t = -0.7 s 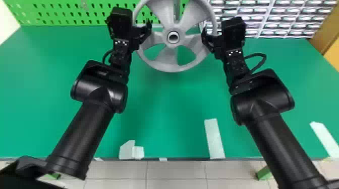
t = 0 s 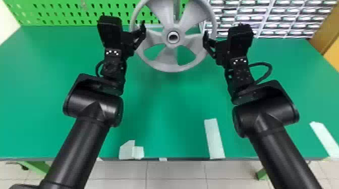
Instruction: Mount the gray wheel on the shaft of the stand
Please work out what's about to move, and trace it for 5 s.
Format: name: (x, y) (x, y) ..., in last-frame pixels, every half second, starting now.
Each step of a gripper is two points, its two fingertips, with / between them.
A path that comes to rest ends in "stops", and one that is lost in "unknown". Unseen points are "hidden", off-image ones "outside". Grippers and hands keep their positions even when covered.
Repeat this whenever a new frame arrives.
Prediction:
robot's left gripper: (108, 15)/(140, 19) (100, 24)/(133, 26) (94, 36)/(127, 36) (93, 46)/(124, 46) (95, 57)/(125, 58) (98, 62)/(126, 65) (100, 62)/(128, 65) stops
robot's right gripper: (210, 27)/(241, 21) (211, 31)/(243, 26) (214, 39)/(244, 35) (214, 49)/(244, 46) (213, 58)/(243, 55) (215, 62)/(243, 58) (216, 64)/(244, 61) (217, 64)/(245, 61) stops

